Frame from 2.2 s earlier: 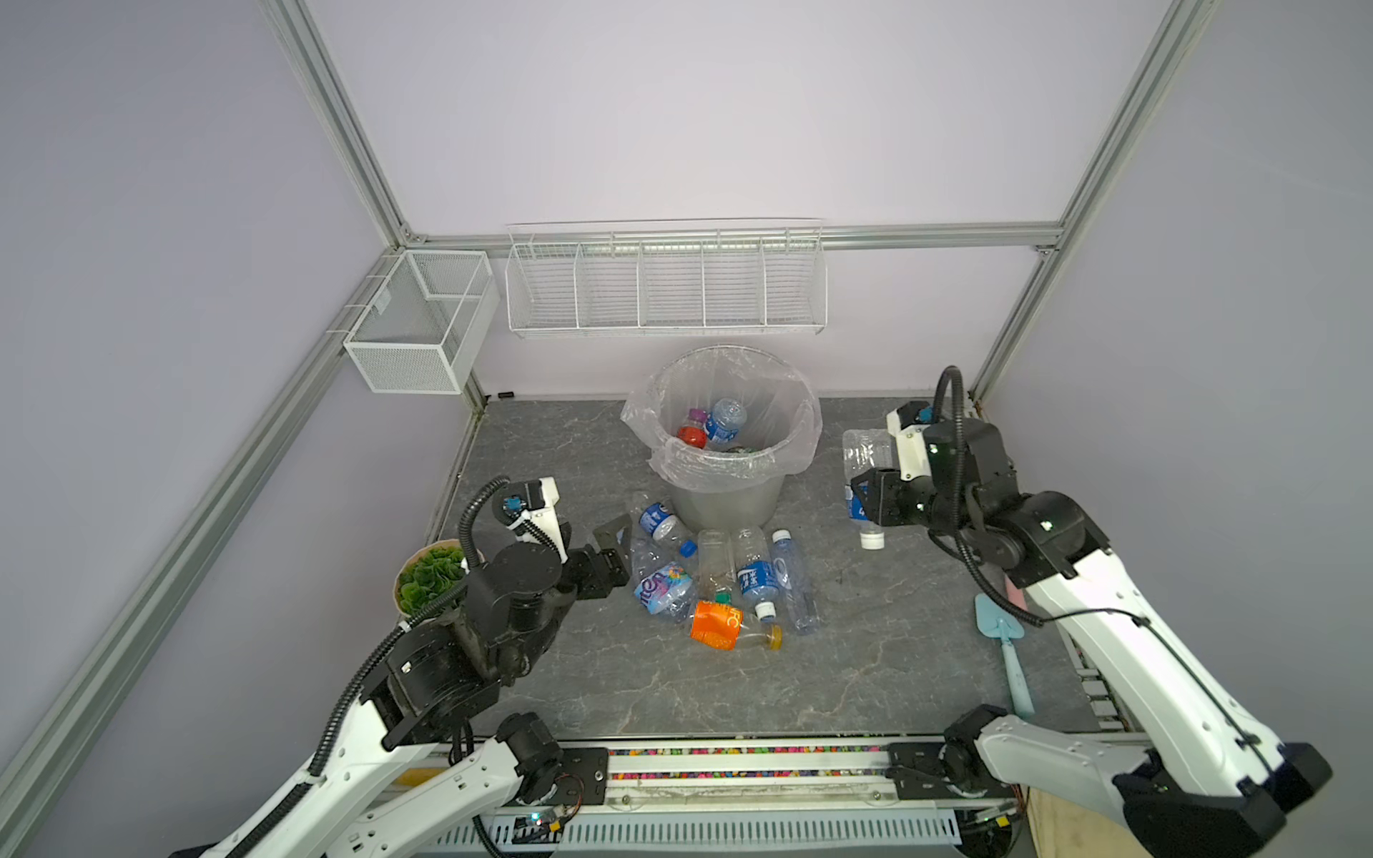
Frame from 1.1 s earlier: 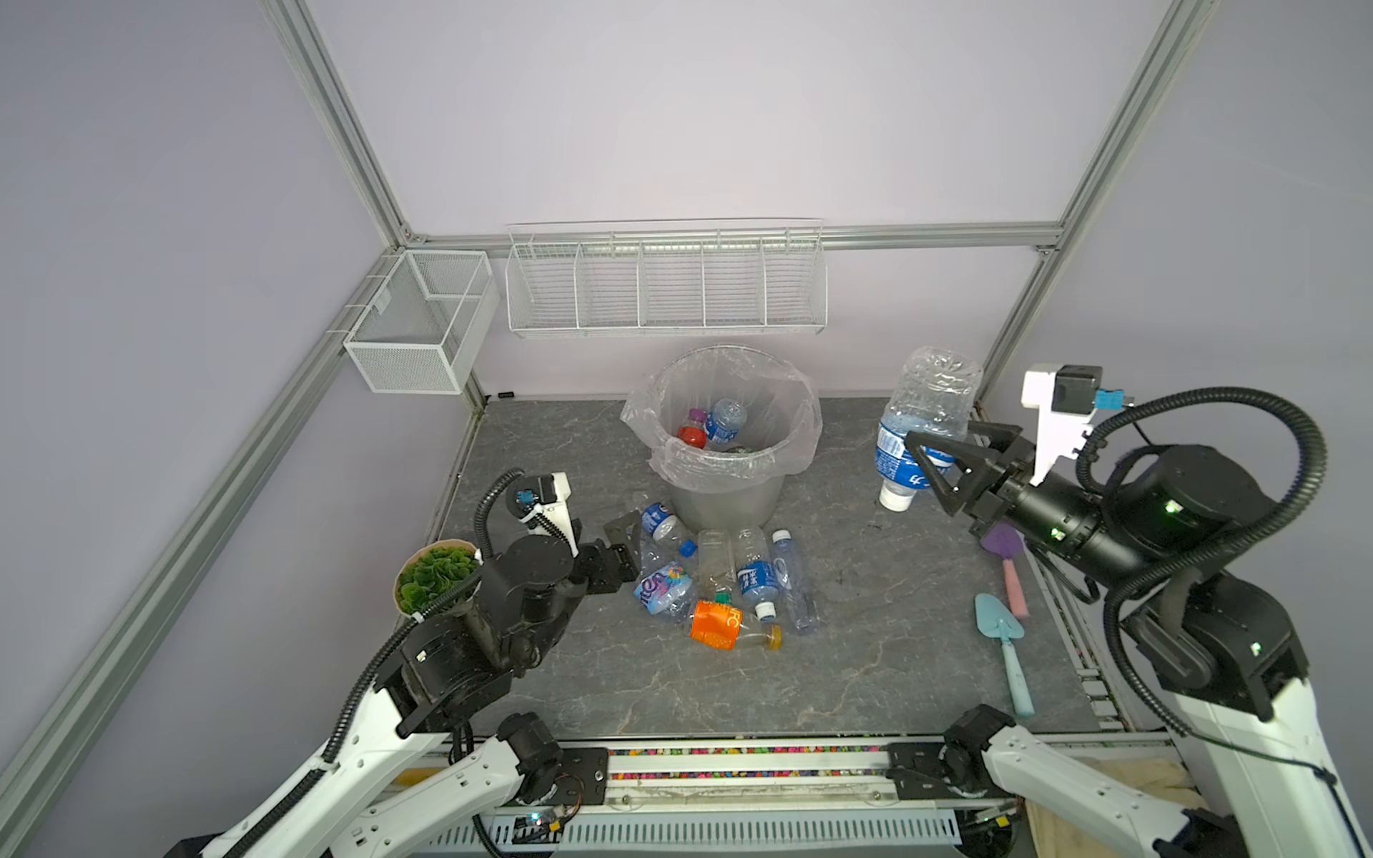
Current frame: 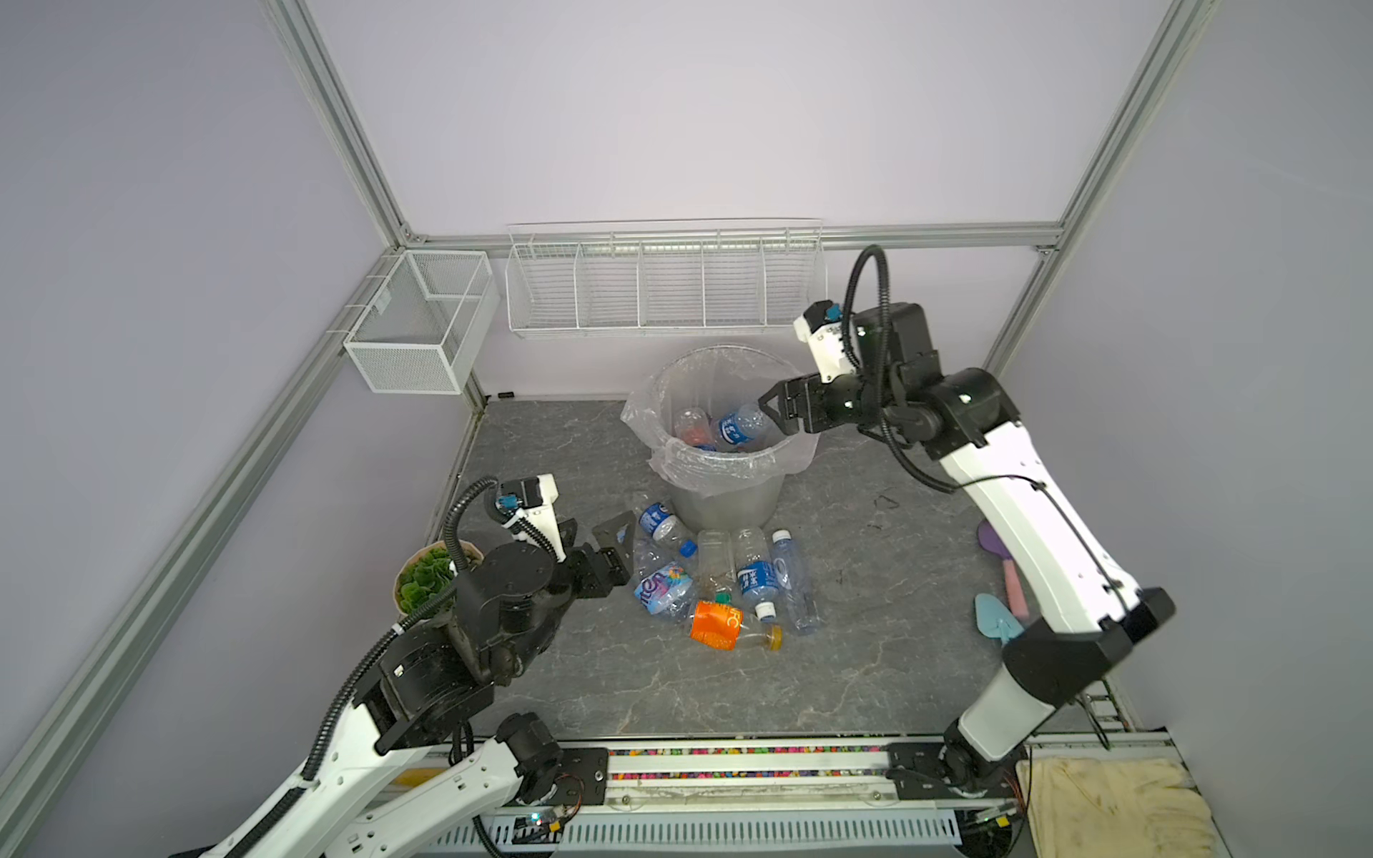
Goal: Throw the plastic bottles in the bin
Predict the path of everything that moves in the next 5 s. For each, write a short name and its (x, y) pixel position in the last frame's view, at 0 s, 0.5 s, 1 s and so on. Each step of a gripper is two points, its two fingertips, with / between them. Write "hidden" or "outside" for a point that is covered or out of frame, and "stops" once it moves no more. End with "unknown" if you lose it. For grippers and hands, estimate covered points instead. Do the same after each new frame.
orange-label bottle with yellow cap: (734, 628) (734, 628) (734, 628) (734, 631) (734, 634) (734, 638) (737, 643) (740, 650) (738, 652) (739, 644) (755, 611)
robot's left gripper: (578, 524)/(633, 517) (590, 533)/(645, 525) (651, 574)/(706, 581) (695, 600)/(746, 633) (709, 604)/(752, 650) (713, 608)/(750, 657) (712, 620)/(748, 664) (716, 638)/(753, 676) (727, 650)/(748, 671) (729, 645)/(745, 662) (748, 609)/(766, 627)
robot's right gripper: (762, 402)/(807, 389) (801, 396)/(849, 380) (822, 414)/(870, 392) (824, 419)/(870, 396) (825, 430)/(871, 405) (830, 442)/(875, 415) (837, 445)/(882, 419) (841, 447)/(887, 421) (847, 445)/(893, 420) (851, 445)/(898, 421) (858, 444)/(906, 420)

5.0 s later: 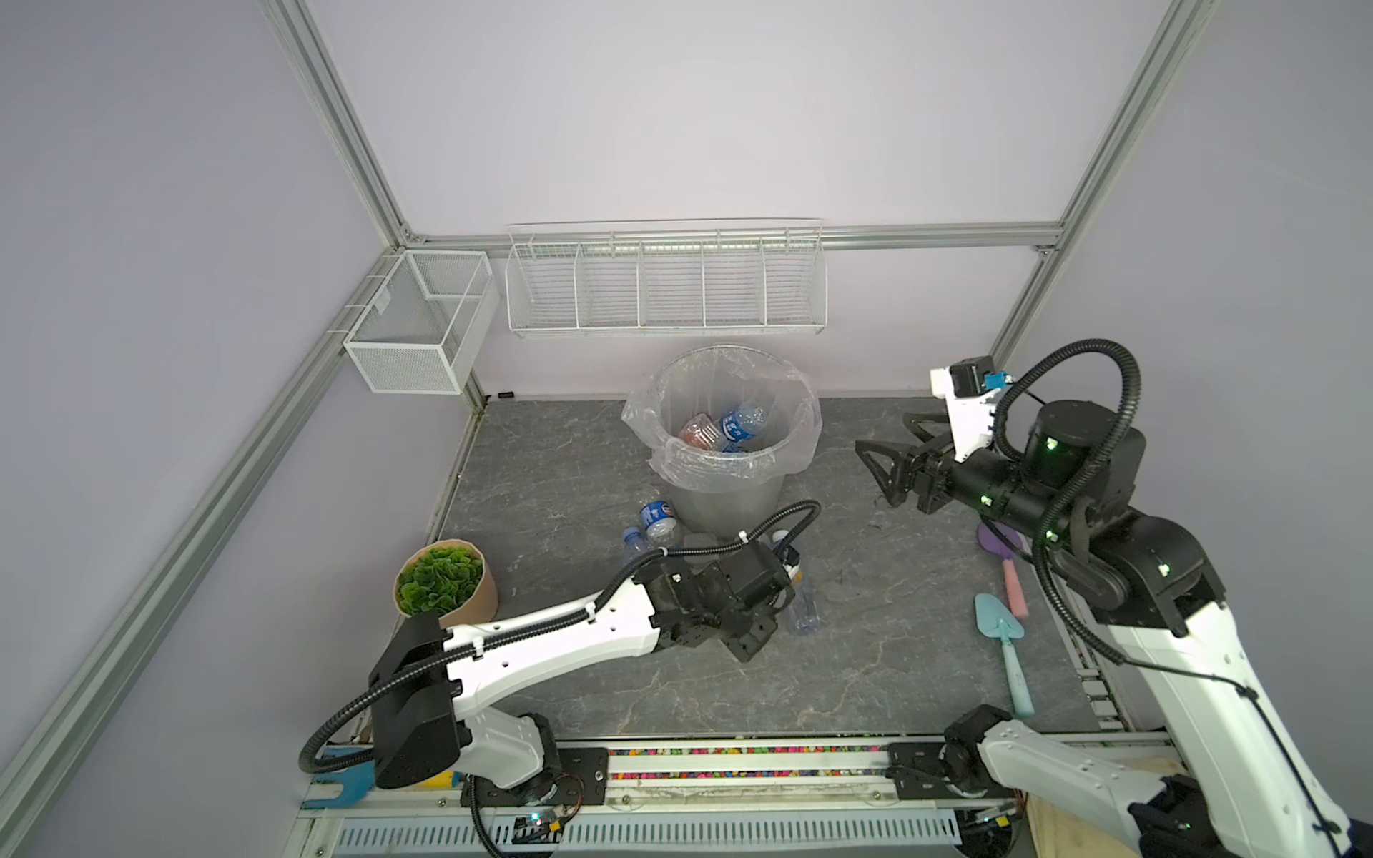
orange-label bottle with yellow cap: (755, 613) (753, 571) (719, 526) (680, 483) (656, 439) (682, 378) (710, 328) (739, 386) (748, 440) stops
robot's left gripper: (748, 611)/(765, 629) (744, 571)/(763, 589) (713, 520)/(735, 539) (677, 479)/(703, 497) (653, 438)/(682, 456) (685, 376)/(716, 394) (696, 314)/(728, 331) (709, 373)/(761, 390) (631, 311)/(707, 325) (624, 391)/(693, 404) (598, 454)/(663, 463)
robot's right gripper: (857, 444)/(904, 420) (870, 445)/(920, 425) (879, 446)/(931, 431) (876, 450)/(927, 435) (874, 454)/(923, 438) (872, 455)/(921, 440) (868, 462)/(917, 446) (872, 466)/(920, 451) (869, 472)/(917, 460) (841, 488)/(886, 483) (817, 528)/(861, 528)

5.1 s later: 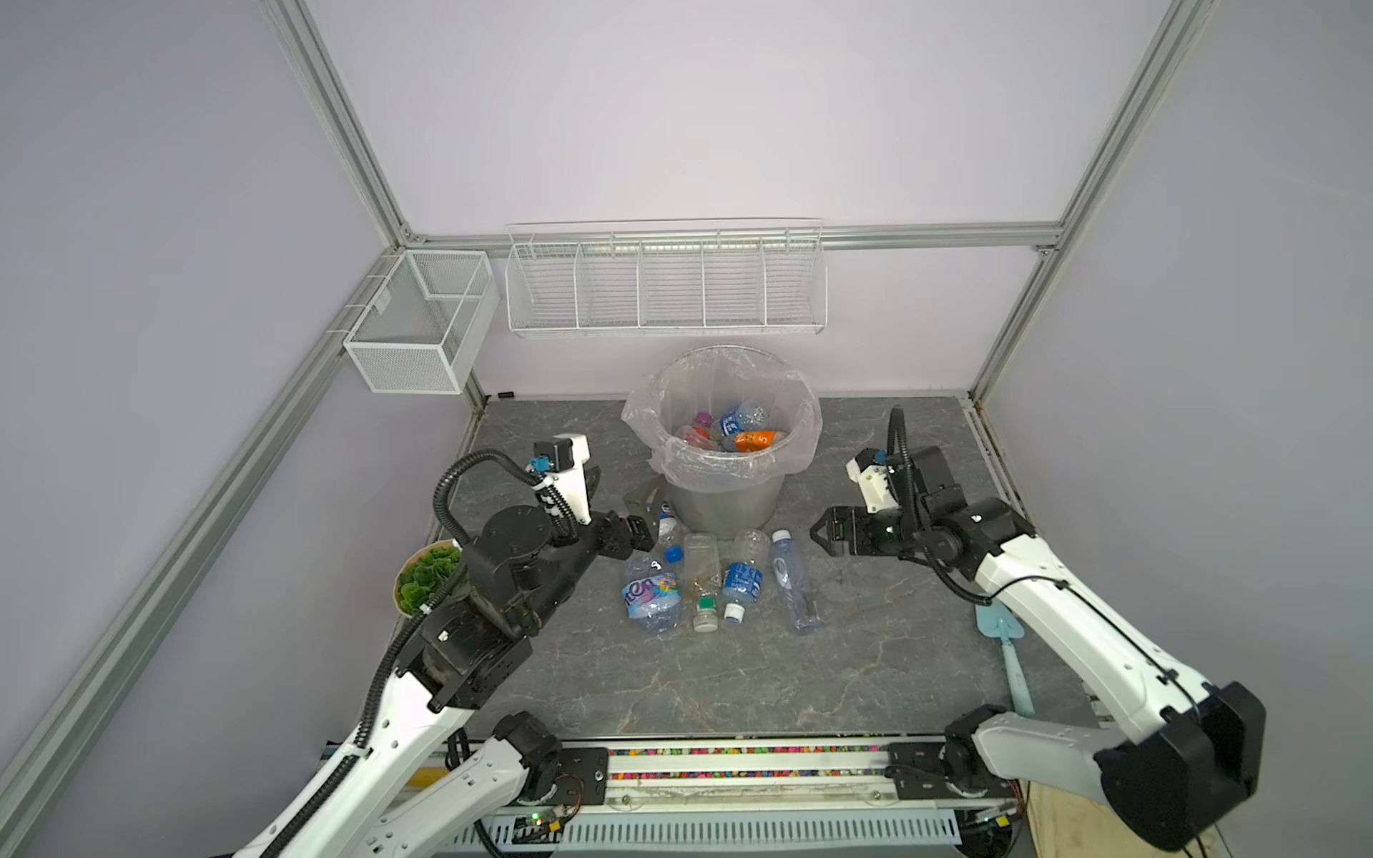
clear unlabelled bottle with white cap: (794, 581) (794, 581) (794, 581) (795, 581) (807, 580) (827, 559) (850, 521) (864, 481) (870, 442) (857, 404) (833, 369)
robot's left gripper: (600, 472)/(661, 479) (609, 524)/(662, 524) (609, 533)/(660, 532) (606, 535)/(656, 533) (607, 535)/(656, 533) (607, 536)/(655, 534) (613, 543)/(661, 541) (616, 552)/(664, 550) (620, 564)/(667, 561) stops
robot's right gripper: (811, 534)/(855, 534) (790, 555)/(835, 556) (778, 570)/(823, 572) (776, 585)/(814, 585) (798, 590)/(807, 589) (816, 573)/(826, 572) (842, 526)/(853, 524) (848, 490)/(860, 487) (857, 446)/(870, 442) (847, 412)/(859, 407) (818, 377)/(831, 372)

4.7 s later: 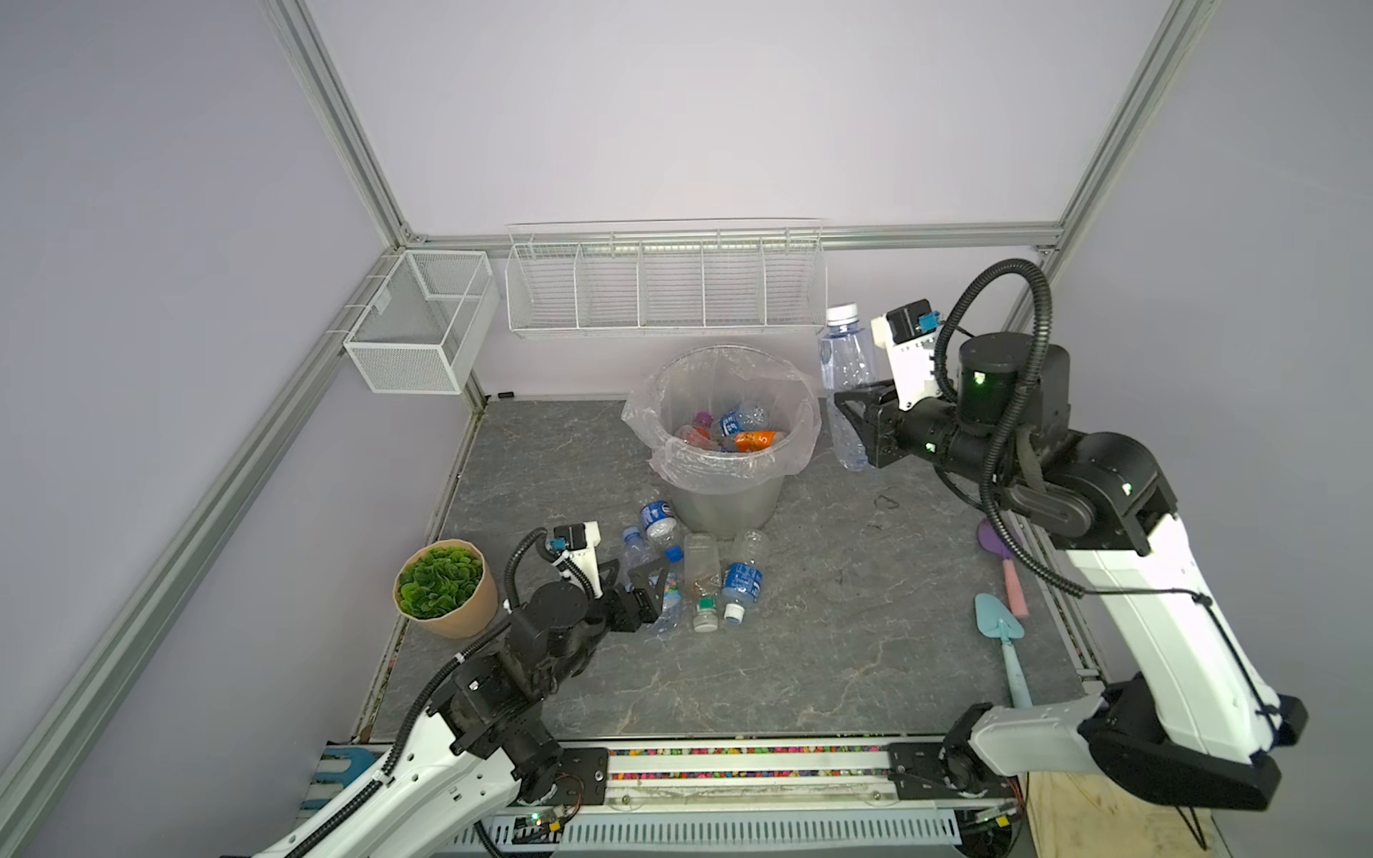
clear unlabelled bottle with white cap: (850, 388) (822, 356) (783, 360) (733, 403) (729, 428) stops
robot's left gripper: (619, 564)/(666, 562) (614, 567)/(661, 565) (607, 571)/(654, 571) (605, 572)/(652, 572) (601, 577)/(648, 578) (602, 579)/(649, 578) (613, 585)/(662, 582) (633, 584)/(682, 583) (661, 582)/(709, 584) (684, 577)/(732, 582) (718, 564)/(766, 571)
robot's right gripper: (837, 397)/(849, 393) (807, 366)/(820, 360) (778, 354)/(794, 347) (705, 381)/(748, 363) (739, 362)/(791, 344) (738, 369)/(790, 351) (764, 406)/(816, 386) (791, 434)/(843, 418) (818, 470)/(869, 458) (837, 507)/(889, 500) (841, 537)/(892, 533)

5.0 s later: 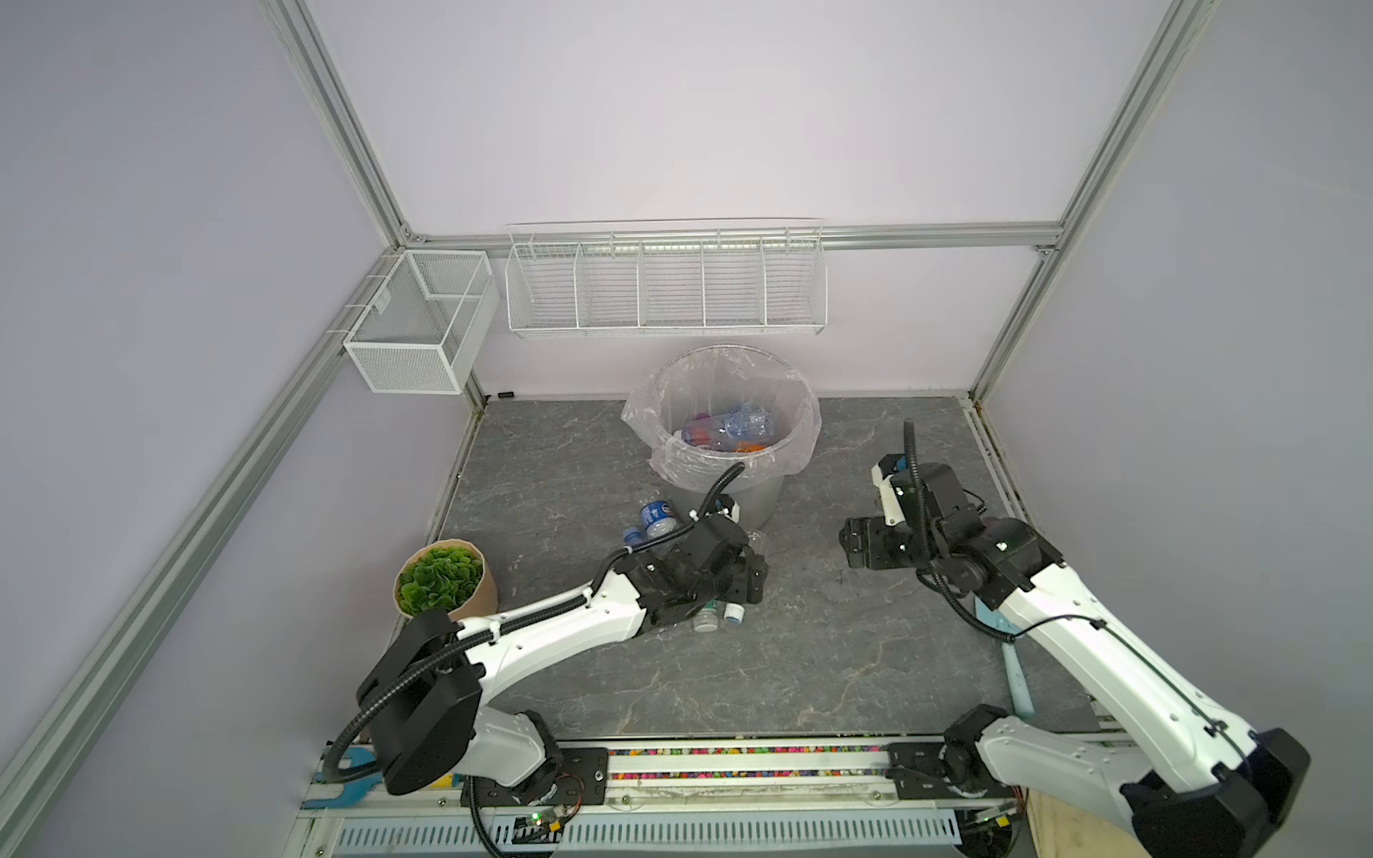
blue-label water bottle with white cap: (742, 577) (743, 577) (748, 577) (757, 579) (766, 579) (761, 548) (739, 486) (717, 424) (704, 378) (708, 343) (770, 399)
robot's left gripper: (718, 564)/(766, 571) (732, 565)/(778, 574) (734, 568)/(777, 578) (747, 578)/(765, 584) (757, 581)/(771, 586) (776, 541)/(793, 549) (743, 479)/(763, 488) (710, 423)/(732, 432) (696, 385)/(720, 393) (702, 350)/(724, 356) (701, 379)/(762, 388)
robot's right gripper: (841, 537)/(892, 533) (851, 542)/(901, 543) (858, 546)/(907, 550) stops

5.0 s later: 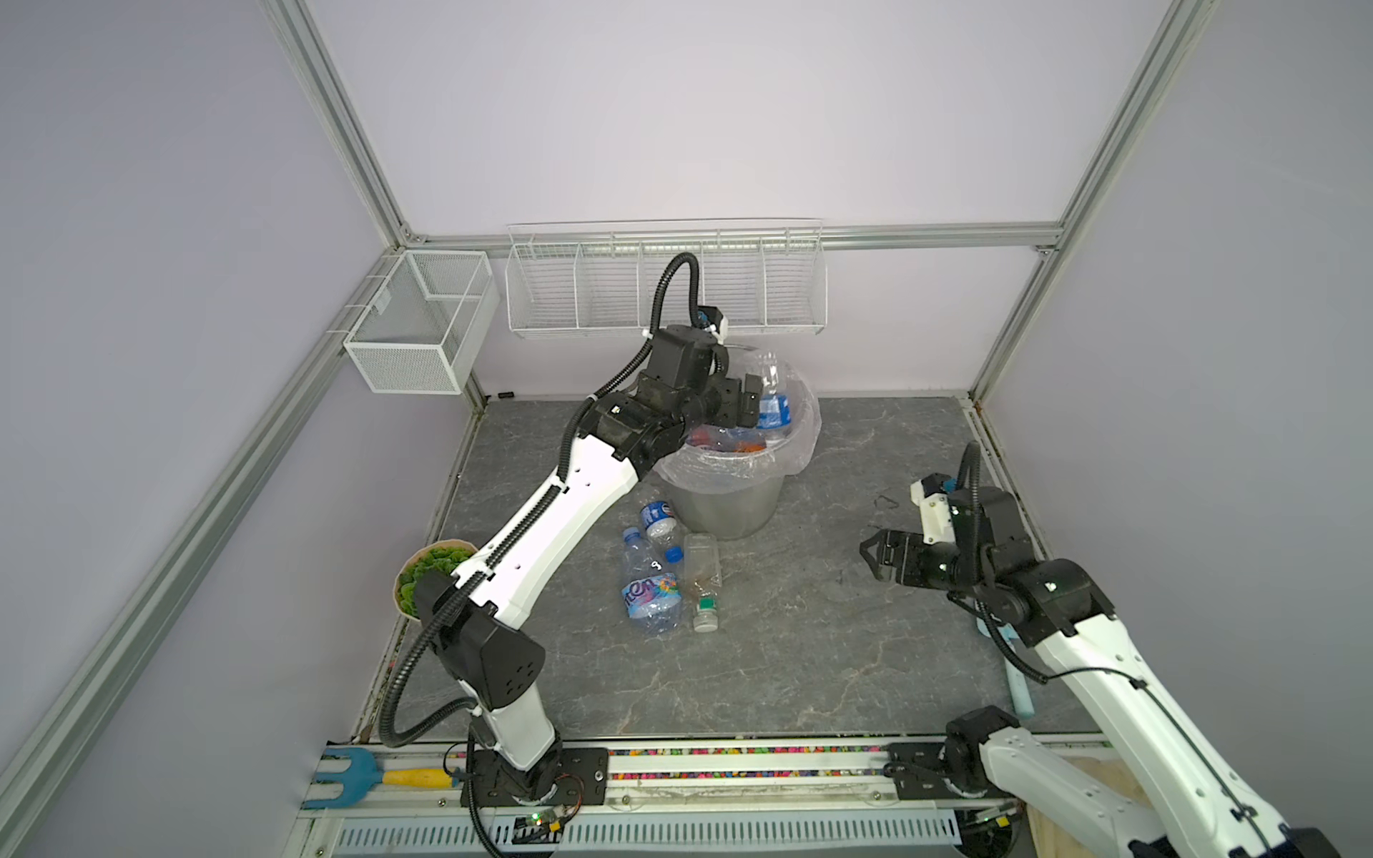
blue-label water bottle with white cap: (770, 399) (763, 412) (755, 425) stops
robot's left gripper: (701, 378)/(762, 388) (660, 351)/(730, 359) (634, 410)/(701, 415) (602, 469)/(666, 469) (583, 503)/(646, 497) (565, 517)/(628, 509) (559, 522)/(622, 514) (558, 526)/(622, 518) (561, 533)/(623, 524) (573, 539)/(633, 530) (576, 541)/(635, 530)
robot's right gripper: (861, 548)/(907, 554) (859, 549)/(904, 555) (846, 550)/(889, 557) (799, 568)/(841, 569) (743, 603)/(791, 595) (703, 617)/(742, 607) (689, 616)/(722, 607) (704, 619)/(725, 613) (742, 636)/(764, 629) (785, 659)/(808, 652) (781, 661)/(827, 648)

